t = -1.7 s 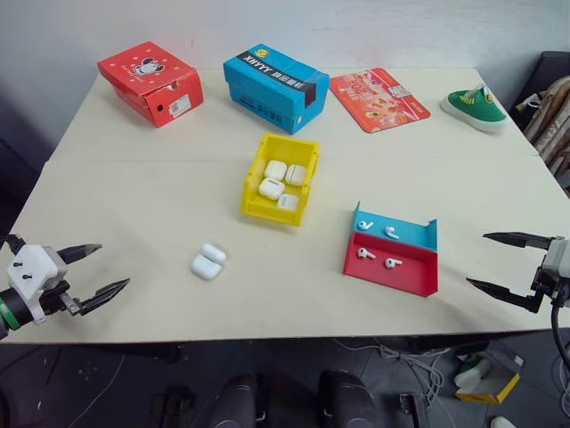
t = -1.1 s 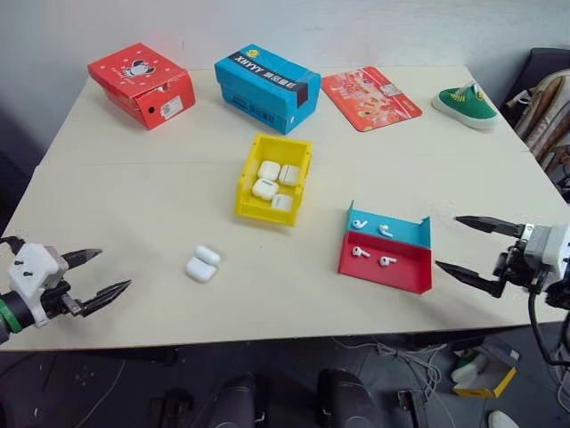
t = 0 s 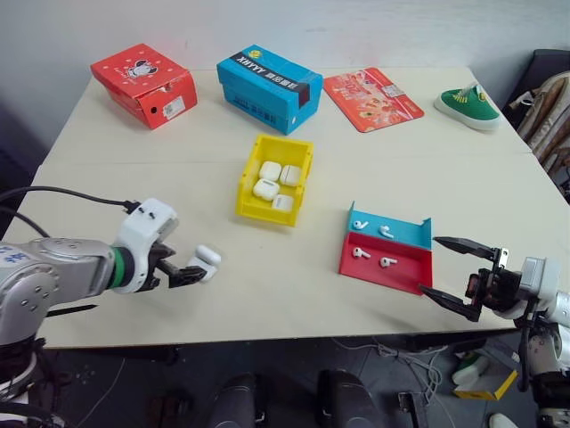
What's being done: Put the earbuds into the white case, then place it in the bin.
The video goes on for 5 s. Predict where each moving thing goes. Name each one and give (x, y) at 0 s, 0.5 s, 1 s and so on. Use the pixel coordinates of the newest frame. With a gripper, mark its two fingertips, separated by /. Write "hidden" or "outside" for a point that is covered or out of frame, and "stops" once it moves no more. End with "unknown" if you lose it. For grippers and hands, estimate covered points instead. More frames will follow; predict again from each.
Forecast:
white earbud charging case: (204, 264) (208, 262) (216, 258) (247, 249) (278, 240) (304, 244) (314, 244) (323, 245) (323, 249) stops
white earbud: (387, 261) (391, 263) (394, 264) (397, 265) (400, 266) (400, 266) (401, 266) (402, 266) (403, 268) (408, 273) (412, 274)
white earbud: (386, 232) (390, 233) (393, 234) (396, 235) (399, 236) stops
left gripper: (176, 253)/(207, 273) (190, 255)/(219, 274) (205, 254)/(233, 274) (240, 241)/(264, 269) (274, 228)/(294, 265) (301, 230)/(319, 272) (311, 230)/(329, 272) (319, 232)/(337, 273) (321, 236)/(338, 278) stops
right gripper: (433, 238)/(419, 286) (433, 241)/(415, 291) (438, 243)/(418, 293) (471, 253)/(447, 298) (504, 263)/(476, 304) (493, 272)/(470, 303) (436, 261)/(425, 283) (392, 254)/(391, 267) (396, 263)/(397, 272) (402, 268)/(403, 279) (405, 270)/(406, 280)

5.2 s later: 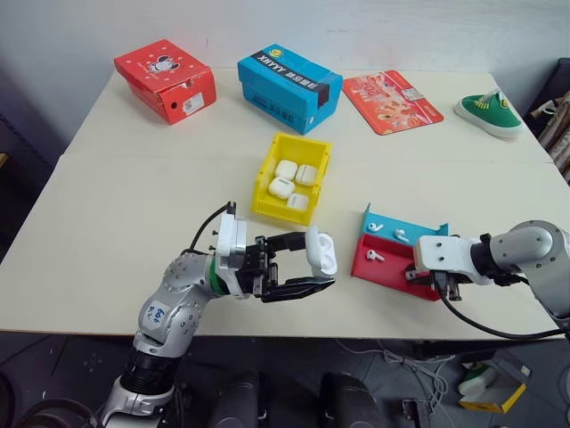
white earbud charging case: (322, 253) (320, 254) (327, 219) (332, 208) (332, 207) (331, 210) (297, 225) (297, 229) (300, 230) stops
white earbud: (413, 275) (412, 266) (406, 179) (357, 177) (344, 190) (341, 202) (304, 220) (304, 223) (306, 224) stops
left gripper: (319, 239)/(336, 281) (317, 239)/(334, 284) (323, 213)/(339, 252) (327, 203)/(344, 241) (328, 204)/(346, 240) (327, 205)/(345, 243) (295, 223)/(311, 255) (295, 226)/(312, 259) (298, 226)/(315, 259) stops
right gripper: (406, 270)/(408, 280) (406, 261)/(406, 271) (407, 164)/(401, 176) (358, 159)/(351, 176) (345, 170)/(339, 193) (355, 170)/(344, 219) (523, 238)/(489, 268) (495, 210)/(468, 247) (415, 213)/(404, 237) (401, 218)/(395, 236) (395, 219)/(390, 236)

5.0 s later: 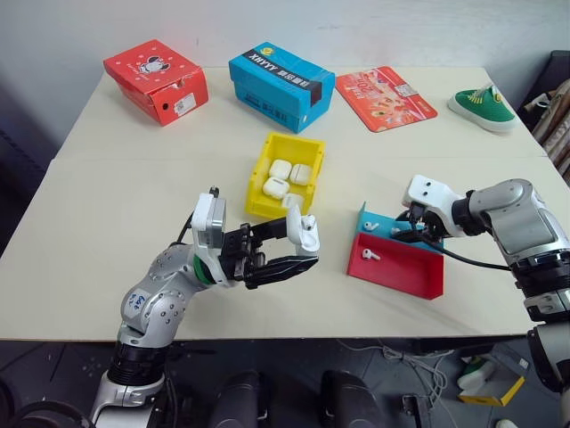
white earbud charging case: (304, 230) (302, 230) (313, 218) (326, 202) (333, 187) (337, 185) (333, 185) (326, 204) (326, 232) (319, 231) (325, 238)
white earbud: (309, 223) (307, 223) (319, 210) (331, 193) (338, 180) (340, 177) (337, 176) (329, 186) hidden hidden hidden
white earbud: (396, 233) (397, 232) (391, 181) (375, 149) (351, 173) (347, 182) (343, 190) (333, 202) hidden (327, 239) hidden
left gripper: (301, 226)/(319, 259) (299, 226)/(317, 259) (310, 212)/(329, 246) (322, 196)/(342, 230) (329, 184)/(351, 214) (333, 180)/(357, 211) (330, 180)/(352, 208) (323, 193)/(340, 227) (324, 217)/(334, 252) (316, 217)/(327, 251) (323, 223)/(333, 258)
right gripper: (395, 219)/(390, 236) (395, 225)/(393, 234) (389, 169)/(389, 176) (374, 132)/(375, 139) (348, 157)/(350, 164) (343, 166)/(344, 173) (350, 175)/(350, 188) (364, 203)/(363, 223) (326, 230)/(325, 235) (364, 241)/(362, 245) (328, 237)/(326, 241)

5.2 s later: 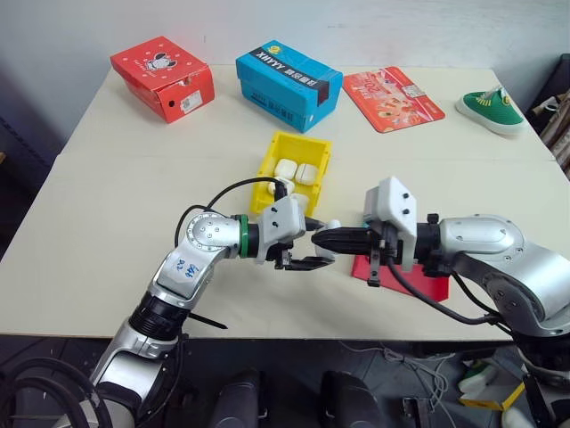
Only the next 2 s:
white earbud charging case: (327, 241) (318, 240) (304, 215) (289, 182) (279, 169)
left gripper: (326, 226)/(335, 260) (317, 225)/(325, 259) (302, 194)/(316, 226) (286, 155)/(307, 183) (272, 136)/(293, 168)
right gripper: (313, 235)/(312, 239) (347, 227)/(346, 231) (419, 224)/(399, 239) (488, 230)/(445, 258) (513, 230)/(462, 265)

